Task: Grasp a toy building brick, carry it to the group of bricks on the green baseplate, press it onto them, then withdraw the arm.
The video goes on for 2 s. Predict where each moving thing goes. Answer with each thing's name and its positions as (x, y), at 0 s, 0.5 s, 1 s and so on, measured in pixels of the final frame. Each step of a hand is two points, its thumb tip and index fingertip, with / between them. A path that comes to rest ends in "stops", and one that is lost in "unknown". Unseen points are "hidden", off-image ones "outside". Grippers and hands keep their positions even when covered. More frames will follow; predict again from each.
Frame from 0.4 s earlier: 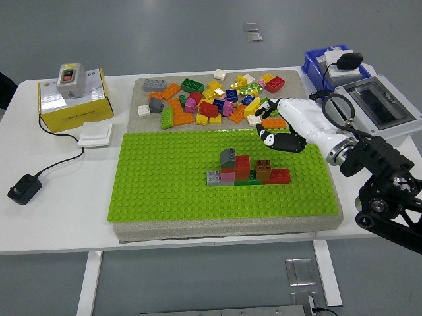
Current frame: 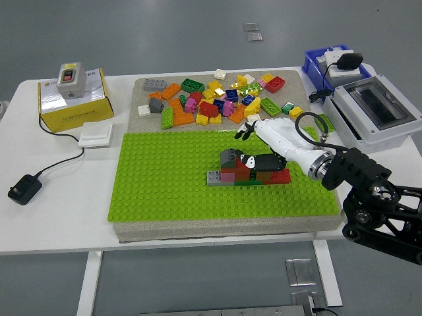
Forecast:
white and black five-fingered robot hand: (237, 152)/(235, 138) (276, 116)/(272, 108) (347, 68)/(339, 53) (397, 50)/(389, 36) outside

